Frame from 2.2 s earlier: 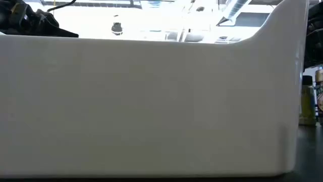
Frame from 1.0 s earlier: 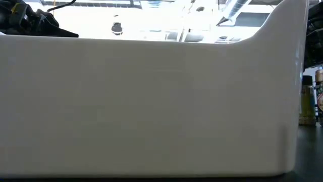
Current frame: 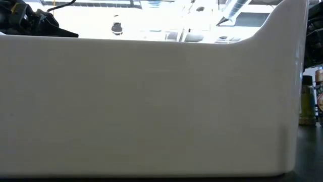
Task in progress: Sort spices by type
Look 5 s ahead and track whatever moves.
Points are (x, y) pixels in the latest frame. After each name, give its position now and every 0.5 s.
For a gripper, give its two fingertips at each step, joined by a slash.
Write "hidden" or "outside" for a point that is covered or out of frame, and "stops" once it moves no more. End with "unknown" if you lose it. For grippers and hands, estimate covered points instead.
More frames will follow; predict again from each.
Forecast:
left gripper: (78, 35)/(78, 37) (82, 33)/(83, 38) (96, 28)/(96, 37) (96, 39)/(93, 47) (69, 77)/(70, 81) (52, 103)/(55, 106) (45, 116)/(49, 117) (46, 122)/(50, 123) (50, 115)/(53, 117) (56, 90)/(59, 94) (63, 66)/(65, 70)

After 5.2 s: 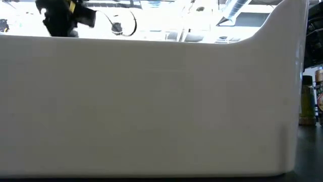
left gripper: (66, 56)/(68, 61) (73, 65)/(77, 69) (80, 75)/(85, 77) (88, 90)/(96, 91) (91, 102)/(98, 103) (92, 107)/(100, 108) (94, 109)/(101, 110) (95, 111)/(102, 112) stops

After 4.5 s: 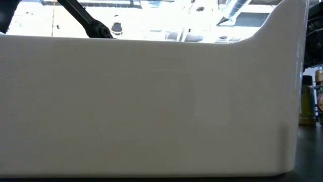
left gripper: (96, 112)/(103, 113) (96, 113)/(103, 114) (96, 113)/(103, 114) (96, 113)/(103, 114) (95, 113)/(104, 114) (93, 113)/(107, 114) (92, 112)/(108, 113) (91, 99)/(106, 100) (89, 85)/(105, 86) (88, 72)/(103, 73) (89, 69)/(104, 70)

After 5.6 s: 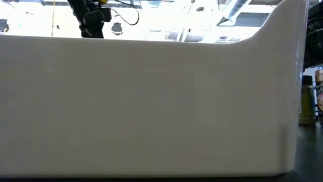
left gripper: (91, 65)/(106, 66) (105, 60)/(120, 59) (104, 62)/(119, 61) (103, 63)/(117, 62) (100, 65)/(111, 66) (98, 66)/(108, 67) (96, 66)/(106, 67) stops
right gripper: (270, 55)/(270, 57) (266, 53)/(266, 55) (255, 49)/(255, 52) (242, 39)/(244, 45) (230, 23)/(235, 32) (244, 35)/(246, 44) (264, 55)/(263, 61) (282, 73)/(278, 77) (291, 83)/(286, 85) (299, 92)/(294, 94) (294, 93)/(289, 94)

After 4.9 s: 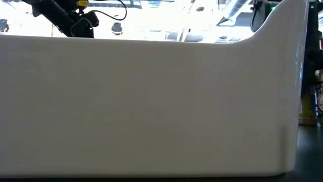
left gripper: (95, 68)/(105, 69) (95, 68)/(105, 69) (95, 68)/(105, 69) (94, 68)/(104, 69) (94, 69)/(104, 70) (94, 69)/(104, 70) (94, 69)/(104, 70) (94, 69)/(104, 70) (94, 69)/(104, 70) (94, 68)/(105, 69) (98, 58)/(104, 61)
right gripper: (305, 100)/(300, 101) (250, 63)/(248, 66) (188, 64)/(190, 67) (179, 93)/(184, 95) (176, 111)/(182, 113) (176, 113)/(182, 115) (175, 114)/(184, 116) (173, 114)/(187, 116) (172, 110)/(189, 111) (179, 92)/(195, 94) (197, 73)/(211, 77)

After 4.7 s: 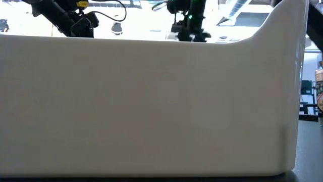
left gripper: (95, 68)/(105, 69) (99, 51)/(103, 56) (104, 35)/(101, 43) outside outside outside outside outside outside outside outside
right gripper: (184, 83)/(200, 85) (205, 67)/(218, 71) (227, 51)/(236, 57) (231, 47)/(237, 51) (231, 45)/(233, 47) (231, 44)/(232, 45) (229, 42)/(231, 43) (228, 41)/(230, 43) stops

